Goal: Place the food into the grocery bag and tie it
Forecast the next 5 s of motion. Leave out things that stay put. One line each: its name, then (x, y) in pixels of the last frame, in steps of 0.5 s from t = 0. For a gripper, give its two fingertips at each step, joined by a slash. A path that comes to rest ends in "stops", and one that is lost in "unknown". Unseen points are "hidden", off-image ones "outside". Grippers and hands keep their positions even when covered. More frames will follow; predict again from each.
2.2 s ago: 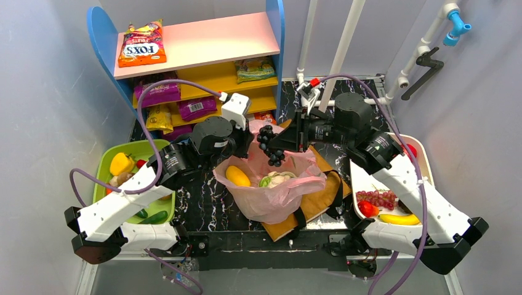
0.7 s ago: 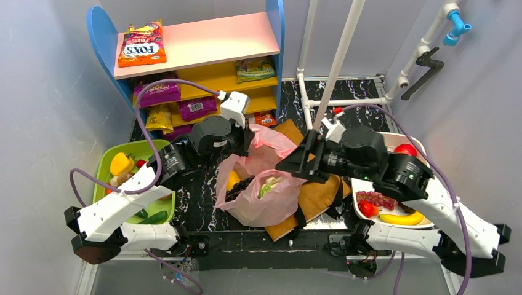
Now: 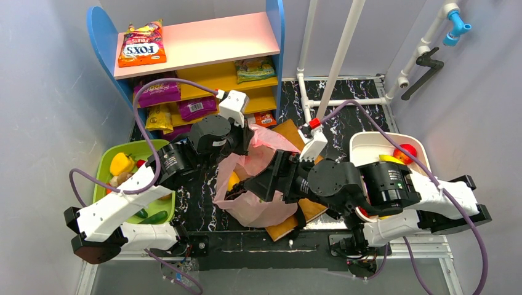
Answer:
pink plastic bag: (259, 181) (259, 181) (259, 181) (259, 181) (257, 180) (242, 170) (210, 169) (208, 179) (210, 187) (213, 191) (214, 192)
black grape bunch: (240, 190) (240, 190) (240, 190) (239, 191) (238, 189) hidden (206, 170) (212, 183) (217, 198) (221, 207) (222, 210)
yellow mango: (234, 182) (234, 182) (234, 182) (234, 182) (233, 182) (223, 180) hidden hidden (206, 213) hidden hidden
cauliflower with green leaves: hidden hidden (272, 188) hidden hidden hidden (208, 156) (216, 174) (221, 185) (225, 192) (225, 192)
robot's left gripper: (252, 131)/(254, 132) (252, 131)/(253, 131) (250, 130)/(251, 131) (246, 130)/(247, 130) (234, 131)/(236, 131) (195, 126)/(196, 126) (165, 133)/(166, 133) (177, 151)/(181, 151) (167, 159)/(181, 163) (195, 178)/(207, 186) (213, 181)/(223, 192)
robot's right gripper: (246, 181)/(268, 181) (246, 194)/(270, 194) (253, 166)/(273, 172) (252, 166)/(263, 169) (256, 151)/(256, 151) (227, 132)/(227, 132) (202, 128)/(202, 128) (212, 169)/(212, 169) (218, 180)/(218, 180) (224, 190)/(224, 190) (219, 183)/(219, 183)

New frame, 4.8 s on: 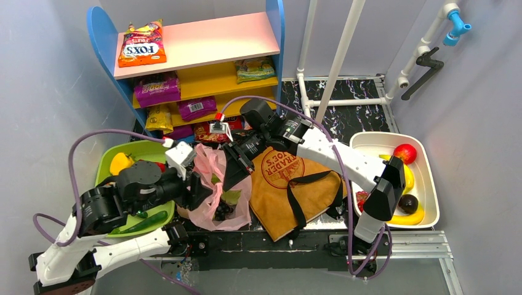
black grape bunch: (222, 209) (223, 211) (219, 202) (217, 195) (218, 199) (216, 201) (218, 201) (219, 201) hidden hidden hidden
cauliflower with green leaves: (226, 192) (224, 192) (221, 183) (219, 176) (219, 181) (218, 181) (221, 184) (224, 187) stops
robot's left gripper: (201, 180)/(213, 190) (217, 182)/(224, 191) (203, 156)/(204, 157) (188, 146)/(190, 146) (179, 151)/(194, 157) (179, 166)/(189, 172) (196, 184)/(202, 190) (210, 172)/(213, 175) (218, 161)/(230, 173) (219, 157)/(233, 173) (220, 155)/(233, 175)
robot's right gripper: (223, 188)/(223, 188) (218, 183)/(218, 183) (222, 179)/(222, 179) (228, 173)/(228, 173) (225, 177)/(225, 177) (223, 176)/(223, 176) (223, 179)/(223, 179) (224, 180)/(224, 180) (227, 183)/(227, 183) (227, 183)/(227, 183) (226, 179)/(226, 179)

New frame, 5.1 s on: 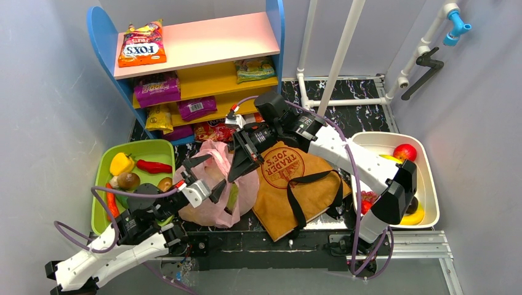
cauliflower with green leaves: (225, 188) (227, 188) (229, 190) (228, 191) (229, 192) (232, 194) (234, 196) stops
robot's left gripper: (220, 152)/(234, 172) (217, 152)/(232, 173) (220, 152)/(234, 173) (221, 159)/(231, 175) (227, 159)/(237, 178) (226, 156)/(237, 178) (229, 156)/(239, 176) (235, 165)/(238, 169) (234, 168)/(235, 169) stops
robot's right gripper: (228, 180)/(228, 180) (234, 175)/(234, 175) (231, 184)/(231, 184) (230, 184)/(230, 184) (233, 189)/(233, 189) (238, 194)/(238, 194) (240, 200)/(240, 200) (241, 202)/(241, 202) (237, 200)/(242, 201) (244, 186)/(247, 183) (236, 185)/(237, 184)

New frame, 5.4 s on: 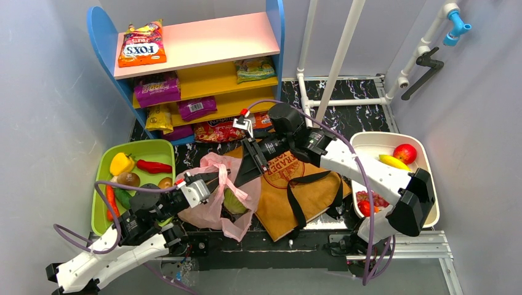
pink plastic bag: (219, 196) (219, 196) (219, 196) (219, 194) (218, 193) (218, 193) (218, 192) (217, 192) (217, 190) (218, 187) (219, 186)
robot's left gripper: (231, 170)/(232, 171) (230, 168)/(230, 169) (227, 164)/(228, 165) (223, 159)/(224, 160) (222, 156)/(222, 157) (222, 153)/(223, 154) (217, 148)/(218, 149) (220, 151)/(221, 152) (213, 158)/(214, 159) (214, 170)/(215, 171) (201, 164)/(202, 165)
robot's right gripper: (233, 185)/(234, 184) (225, 197)/(225, 195) (217, 195)/(215, 190) (211, 193)/(206, 188) (206, 192)/(200, 186) (201, 185)/(198, 179) (202, 182)/(202, 182) (207, 182)/(207, 182) (217, 164)/(217, 164) (223, 152)/(223, 152) (243, 135)/(243, 135)

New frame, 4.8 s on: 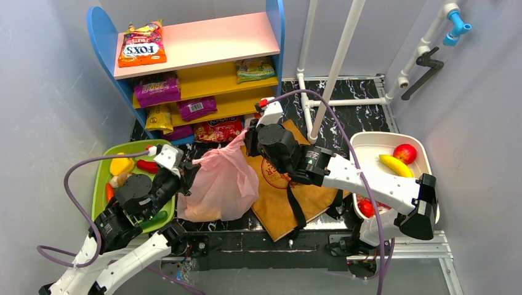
pink plastic bag: (219, 185) (220, 187) (233, 178) (255, 164) (260, 171) stops
yellow mango: (203, 213) (204, 215) (229, 207) (269, 193) (279, 190) stops
robot's left gripper: (199, 163)/(200, 163) (201, 166)/(202, 166) (201, 153)/(202, 154) (215, 154)/(216, 154) (221, 169)/(222, 169) (211, 153)/(231, 162) (237, 158)/(248, 168) (245, 159)/(250, 163) (244, 164)/(249, 169) (242, 162)/(248, 167) (244, 163)/(245, 164)
robot's right gripper: (245, 133)/(245, 133) (258, 139)/(258, 139) (261, 128)/(261, 128) (279, 130)/(279, 130) (284, 143)/(284, 143) (295, 143)/(295, 143) (286, 136)/(286, 136) stops

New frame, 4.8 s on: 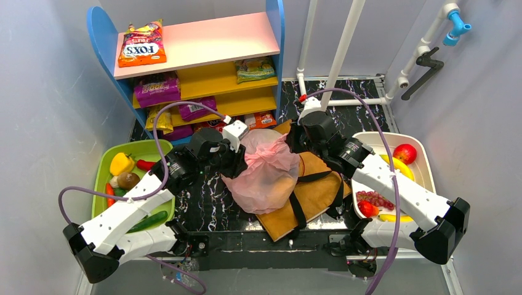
pink plastic bag: (261, 170) (261, 170) (260, 171) (259, 172) (258, 172) (249, 170) (218, 174) (216, 185) (218, 189) stops
yellow mango: (281, 192) (281, 192) (279, 193) (277, 195) (275, 197) (261, 198) (219, 203) (208, 213) (209, 217) stops
robot's left gripper: (242, 163)/(247, 166) (244, 163)/(245, 163) (239, 162)/(239, 162) (225, 169)/(226, 170) (222, 183)/(223, 183) (195, 157)/(196, 157) (165, 164)/(166, 165) (162, 186)/(163, 186) (148, 183)/(173, 182) (216, 169)/(237, 184) (259, 186)/(274, 205)
robot's right gripper: (286, 138)/(286, 138) (286, 137)/(286, 137) (286, 136)/(286, 136) (280, 123)/(280, 123) (282, 141)/(282, 141) (255, 116)/(255, 116) (219, 125)/(219, 125) (250, 156)/(250, 156) (257, 149)/(271, 146) (299, 164)/(319, 165) (302, 178)/(318, 181)

